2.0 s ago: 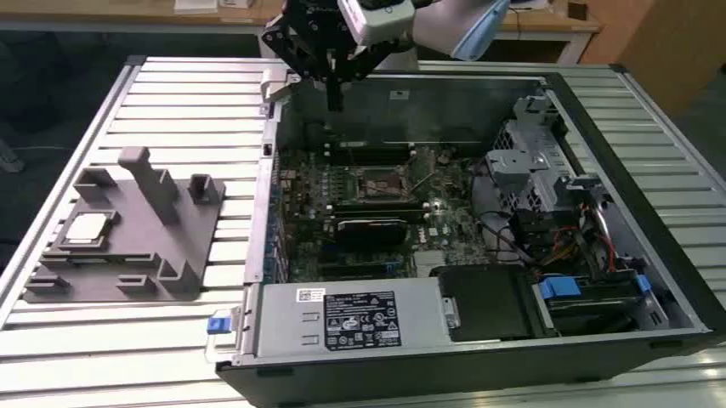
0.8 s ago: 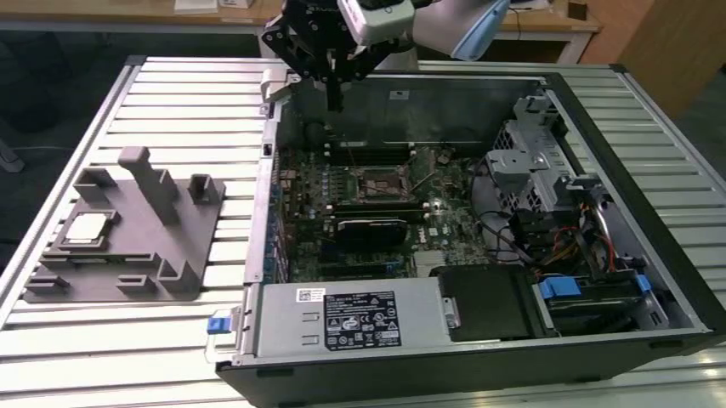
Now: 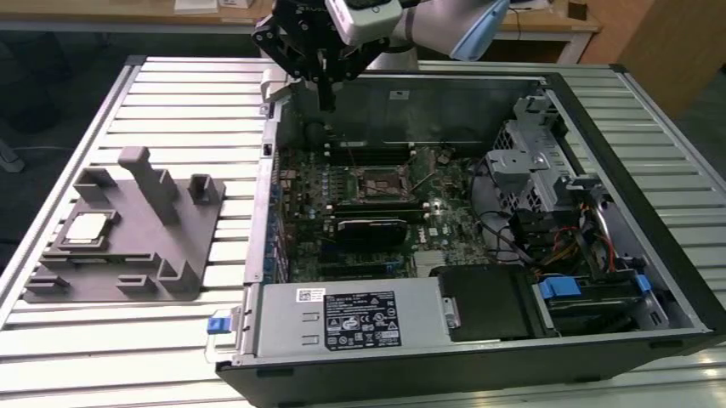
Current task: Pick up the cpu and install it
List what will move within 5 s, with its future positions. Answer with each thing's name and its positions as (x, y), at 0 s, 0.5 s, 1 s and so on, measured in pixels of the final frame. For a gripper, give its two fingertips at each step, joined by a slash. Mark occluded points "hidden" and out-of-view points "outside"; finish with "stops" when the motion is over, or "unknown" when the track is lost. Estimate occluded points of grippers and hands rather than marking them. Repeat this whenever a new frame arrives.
gripper: (327, 106)/(326, 106) (319, 106)/(319, 106) (312, 106)/(312, 106) (305, 106)/(304, 106) (297, 106)/(296, 106) (287, 106)/(287, 106) (279, 106)/(278, 106) (271, 106)/(270, 106) (262, 106)/(262, 106) (255, 106)/(254, 106) (246, 106)/(246, 106)

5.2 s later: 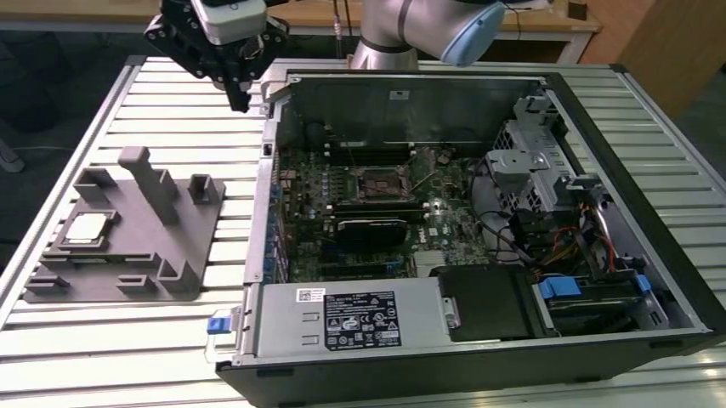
gripper: (243, 106)/(242, 106) (234, 106)/(233, 106) (225, 106)/(224, 106) (215, 106)/(214, 106) (204, 106)/(204, 106) (194, 106)/(194, 106) (184, 106)/(183, 106) (174, 106)/(173, 106) (164, 106)/(163, 106) (152, 106)/(152, 106) (140, 106)/(139, 106)

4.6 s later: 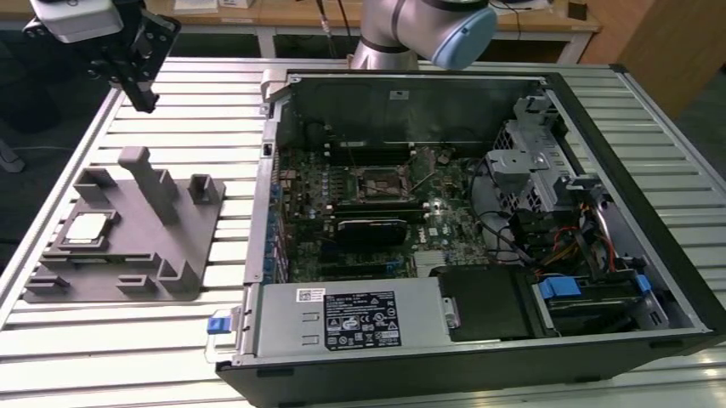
gripper: (150, 106)/(149, 106) (138, 106)/(137, 106) (127, 108)/(126, 108) (122, 111)/(122, 111) (120, 116)/(120, 116) (118, 122)/(117, 122) (115, 129)/(114, 129) (111, 137)/(110, 137) (107, 144)/(107, 144) (104, 151)/(103, 151) (100, 154)/(100, 154)

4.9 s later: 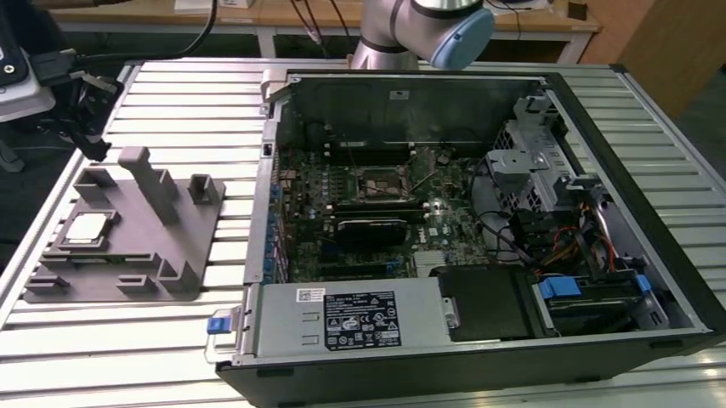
gripper: (101, 154)/(101, 154) (97, 157)/(97, 157) (93, 160)/(92, 160) (90, 164)/(89, 164) (88, 167)/(88, 167) (87, 171)/(87, 171) (86, 172)/(86, 172) (86, 173)/(86, 173) (87, 174)/(86, 174) stops

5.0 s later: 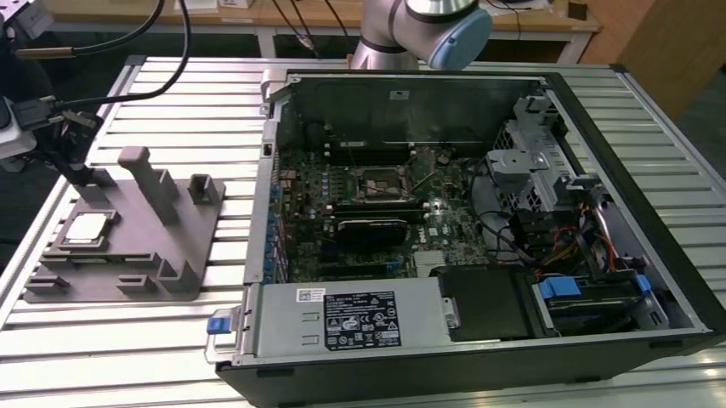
gripper: (85, 179)/(84, 179) (83, 181)/(82, 181) (82, 185)/(82, 185) (83, 187)/(83, 187) (85, 188)/(84, 188) (85, 190)/(85, 190) (84, 193)/(84, 193) (82, 194)/(81, 194) (80, 196)/(79, 196) stops

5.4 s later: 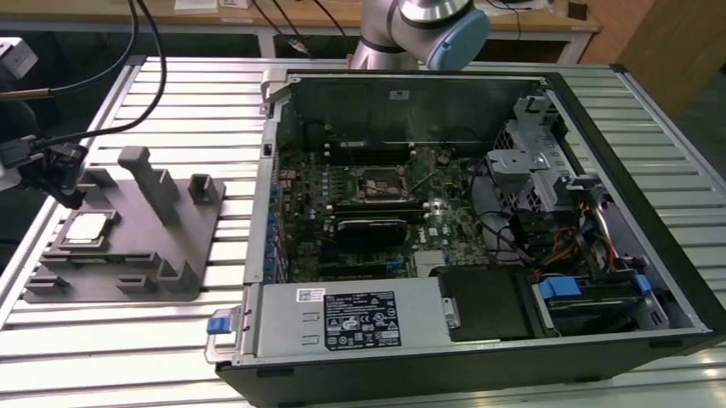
gripper: (78, 202)/(77, 202) (80, 206)/(79, 206) (81, 208)/(80, 208) (80, 211)/(80, 211) (80, 213)/(79, 213) (81, 215)/(80, 215) (82, 217)/(81, 217) (81, 219)/(81, 219) (81, 221)/(80, 221) stops

